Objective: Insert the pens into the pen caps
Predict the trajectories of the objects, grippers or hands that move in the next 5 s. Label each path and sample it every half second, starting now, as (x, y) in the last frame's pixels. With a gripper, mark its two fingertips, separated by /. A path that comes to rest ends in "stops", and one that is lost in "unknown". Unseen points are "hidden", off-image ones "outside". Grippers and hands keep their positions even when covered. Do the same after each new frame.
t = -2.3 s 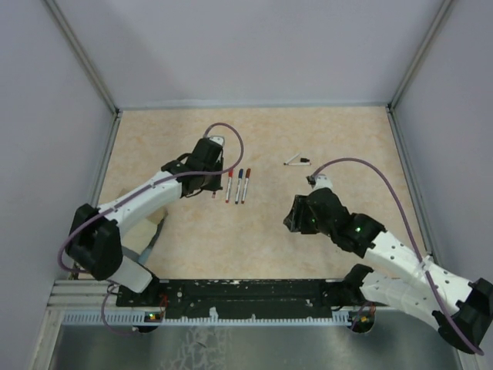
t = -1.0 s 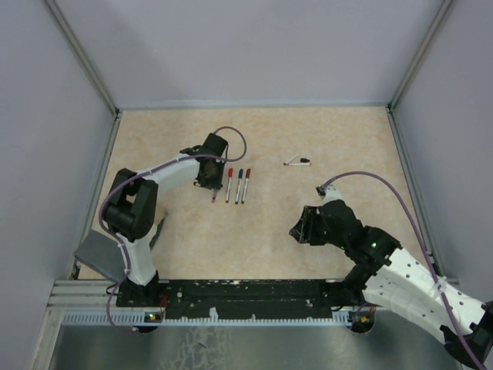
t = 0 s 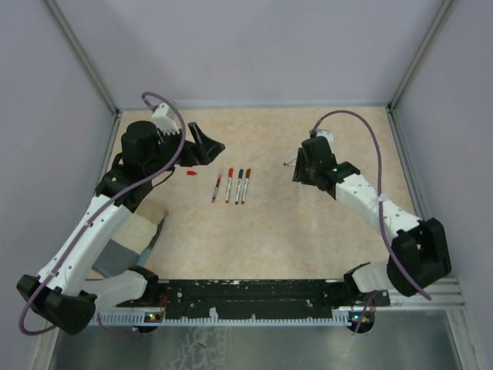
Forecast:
white pen with red tip: hidden (298, 164) (298, 164) (298, 164) (298, 164) (309, 175) (316, 183) (323, 192) (332, 203) (341, 214) (347, 224)
white pen with black tip: (292, 159) (292, 159) (292, 159) (292, 159) (291, 159) (274, 162) (284, 189) (290, 205) stops
robot's left gripper: (202, 147)/(223, 146) (222, 130)/(237, 124) (230, 108)/(245, 100) (233, 107)/(247, 97) (231, 106)/(245, 96) (223, 125)/(237, 115) (205, 144)/(223, 137) (202, 167)/(221, 162) (203, 173)/(222, 171) (203, 179)/(223, 176) (204, 180)/(223, 177)
robot's right gripper: (296, 175)/(308, 176) (291, 154)/(302, 155) (288, 148)/(298, 150) (291, 154)/(298, 156) (290, 155)/(293, 156) (273, 158)/(273, 158) (268, 170)/(268, 170) (274, 181)/(275, 181) (288, 185)/(297, 185) (289, 201)/(297, 202) (337, 207)/(347, 215)

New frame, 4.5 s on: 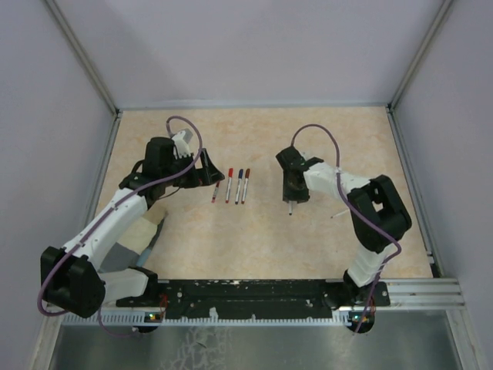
white pen with red tip: (340, 214) (346, 224) (346, 225) (341, 219) (299, 225) (273, 240) (267, 244) stops
white pen with black tip: (290, 204) (290, 204) (290, 204) (290, 204) (277, 203) hidden (257, 190) stops
robot's left gripper: (203, 179)/(223, 176) (203, 180)/(223, 177) (204, 180)/(223, 178) (204, 182)/(223, 179) (201, 188)/(221, 186) (196, 197)/(216, 194) (190, 201)/(211, 198) (199, 197)/(219, 200) (246, 212)/(254, 233) (260, 232)/(259, 244) (266, 238)/(265, 246)
robot's right gripper: (289, 201)/(297, 202) (337, 207)/(346, 214) (348, 222)/(355, 229) (344, 219)/(346, 220) (290, 220)/(292, 219) (271, 244)/(275, 240) (266, 247)/(271, 241) (266, 229)/(274, 225) (288, 225)/(296, 226) (292, 234)/(299, 236) (293, 236)/(299, 238)

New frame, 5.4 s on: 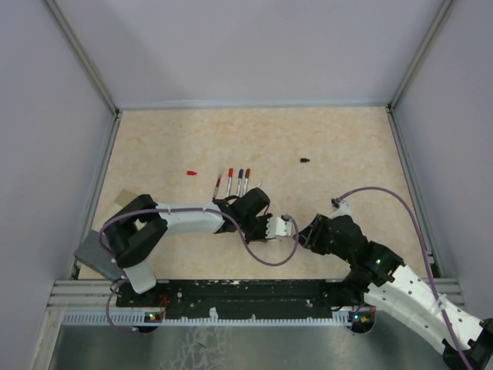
white pen with red tip: (267, 241) hidden hidden (268, 242) hidden hidden hidden hidden hidden (197, 188) (173, 192)
robot's left gripper: (267, 240)/(266, 241) (266, 242)/(266, 242) (272, 240)/(272, 240) (276, 239)/(276, 239) (276, 236)/(279, 240) (276, 239)/(279, 242) (275, 240)/(278, 243) (276, 241)/(276, 242) (254, 215)/(254, 215) (203, 199)/(204, 199) (181, 201)/(182, 201)
robot's right gripper: (295, 236)/(301, 238) (291, 231)/(297, 235) (277, 229)/(283, 236) (278, 232)/(281, 238) (278, 233)/(278, 233) (278, 232)/(279, 232) (276, 231)/(276, 232) (274, 228)/(276, 230) (273, 213)/(280, 215) (233, 187)/(242, 182) (198, 171)/(204, 162)

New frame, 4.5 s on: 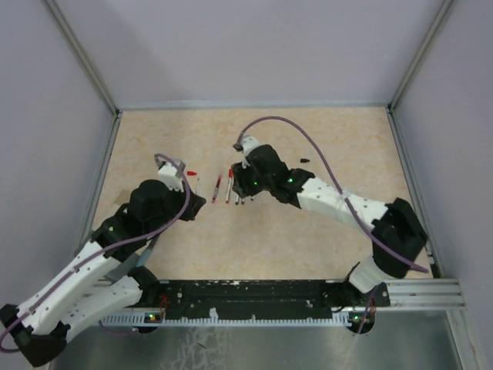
white pen with red tip: (197, 188) (173, 192) (174, 193) (175, 193) (176, 193) (178, 194) (182, 195) (186, 196) stops
robot's left gripper: (203, 199)/(204, 200) (181, 201)/(182, 201) (181, 202)/(182, 202) (182, 203)/(183, 203) (184, 203)/(185, 203) (183, 203)/(184, 203) (183, 203)/(184, 203) (192, 206)/(193, 206) stops
robot's right gripper: (234, 187)/(242, 183) (199, 170)/(205, 162) (190, 174)/(197, 164) (185, 174)/(192, 164) (187, 175)/(190, 170) (187, 176)/(189, 175) (204, 177)/(205, 175) (279, 217)/(282, 217) (290, 230)/(292, 229) (296, 236)/(298, 236) (295, 240)/(299, 240)

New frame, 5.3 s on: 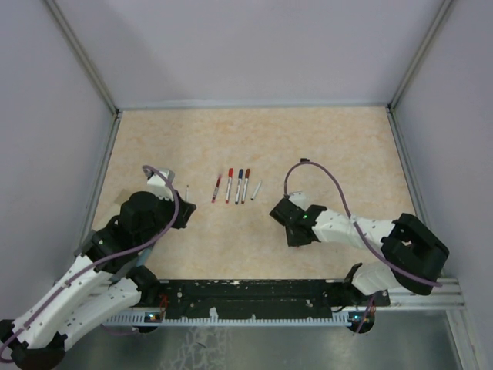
white pen with red tip: (187, 196) (186, 197) (212, 203) (238, 209) (258, 212) (260, 210) (260, 210) (260, 210) (260, 214) (261, 214) (260, 209)
red pen cap: (297, 246) (297, 245) (287, 215) (277, 193) (270, 188) (266, 191) (266, 192) (264, 195) (263, 200) (266, 202) (263, 197)
robot's left gripper: (193, 205)/(194, 206) (193, 206)/(194, 206) (212, 210)/(213, 210) (250, 225)/(250, 225) (266, 223)/(267, 224) (267, 222)/(267, 223) (267, 222)/(267, 223) (267, 223)/(267, 223) (266, 224)/(267, 225) (268, 225)/(268, 226) (267, 220)/(268, 221)
robot's right gripper: (294, 242)/(299, 241) (296, 240)/(297, 240) (286, 209)/(287, 209) (276, 191)/(276, 190) (269, 187)/(270, 187) (266, 189)/(266, 189) (265, 190)/(265, 190) (263, 195)/(263, 195) (262, 201)/(262, 200) (265, 207)/(266, 205) (270, 205)/(274, 201)

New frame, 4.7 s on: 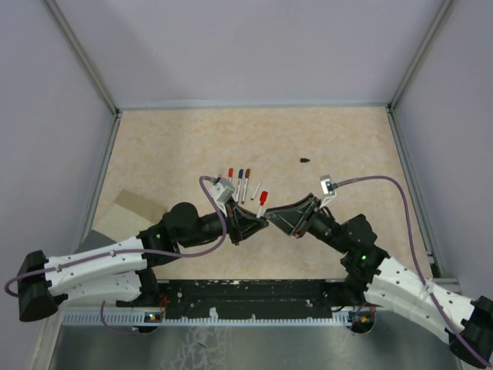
white pen with red tip: (260, 209) (260, 208) (260, 209) (260, 209) hidden hidden hidden (258, 230) (262, 228) (268, 223) (272, 216)
red pen cap: (263, 197) (263, 197) (262, 198) (261, 199) hidden hidden hidden (259, 222) (264, 220) (271, 214) (274, 205)
robot's left gripper: (268, 221)/(268, 222) (267, 221)/(268, 221) (267, 221)/(267, 222) (266, 220)/(267, 221) (264, 218)/(265, 219) (265, 223)/(265, 223) (258, 239)/(259, 239) (266, 233)/(267, 234) (267, 234)/(268, 235) (275, 230)/(275, 230) (279, 226)/(280, 227)
robot's right gripper: (265, 212)/(266, 209) (278, 187)/(286, 183) (258, 182)/(270, 180) (256, 188)/(262, 186) (257, 188)/(259, 188) (260, 198)/(262, 198) (248, 219)/(250, 219) (255, 212)/(257, 211) (260, 212)/(262, 211) (268, 204)/(271, 204) (273, 201)/(276, 200)

